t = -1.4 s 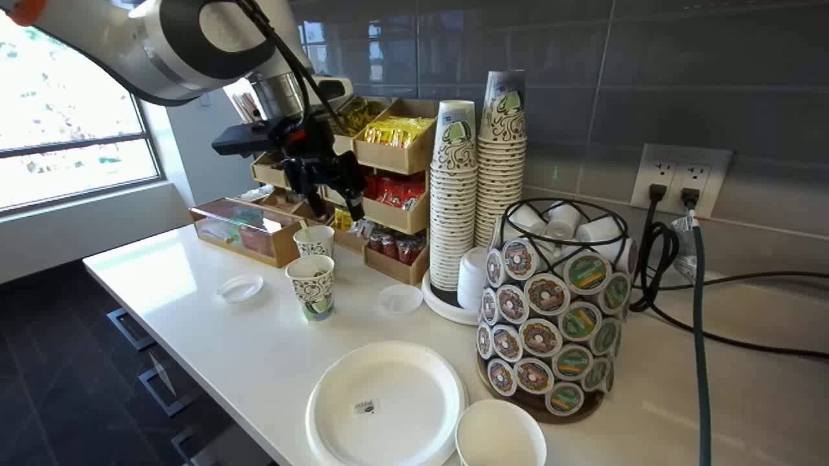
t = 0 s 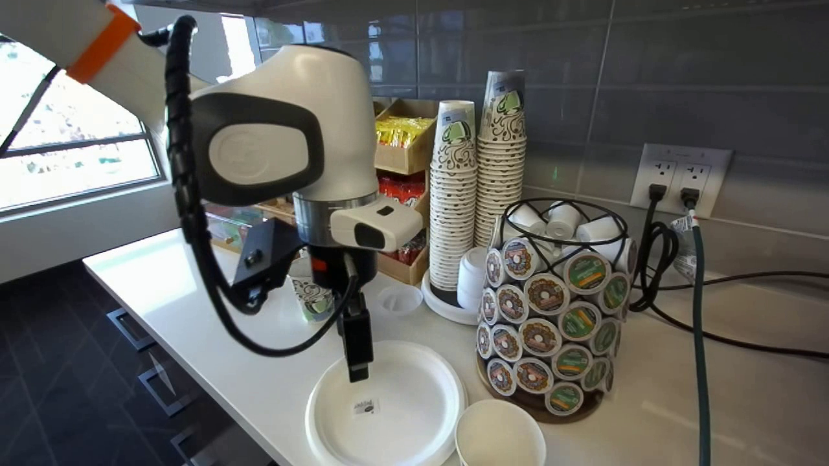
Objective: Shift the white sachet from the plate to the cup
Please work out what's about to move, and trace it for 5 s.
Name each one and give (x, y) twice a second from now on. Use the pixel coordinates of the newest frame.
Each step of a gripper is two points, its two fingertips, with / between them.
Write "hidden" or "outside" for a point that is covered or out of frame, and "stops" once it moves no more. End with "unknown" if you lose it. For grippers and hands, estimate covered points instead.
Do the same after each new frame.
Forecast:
small white sachet: (364, 406) (364, 406) (364, 406) (368, 403) (374, 395) (377, 392) (381, 379) (384, 365) (362, 318) (339, 265) (315, 231)
white paper plate: (386, 406) (386, 406) (386, 406) (388, 404) (392, 396) stops
gripper: (361, 376)/(349, 333) (355, 414)/(348, 364) (363, 431)/(359, 393) (366, 428)/(363, 397) (370, 415)/(368, 398) (370, 407)/(369, 402) (369, 402)/(369, 401) (379, 380)/(379, 379) (360, 332)/(360, 331) (335, 272)/(334, 272) (310, 233)/(309, 233)

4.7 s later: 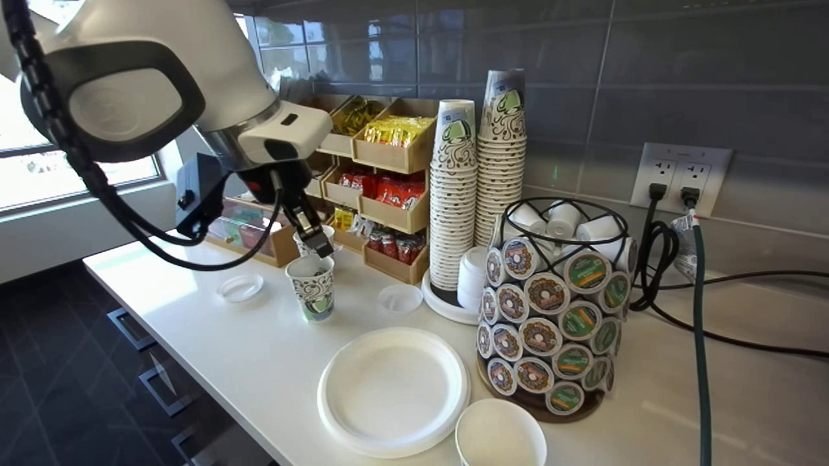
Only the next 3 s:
small white sachet: (332, 246) (308, 226) (298, 236) (304, 249) (311, 260) hidden hidden
gripper: (327, 255)/(327, 255) (303, 231)/(303, 231) (292, 238)/(291, 238) (298, 250)/(298, 250) (309, 264)/(308, 257) (301, 261)/(302, 246) (278, 230)/(276, 220)

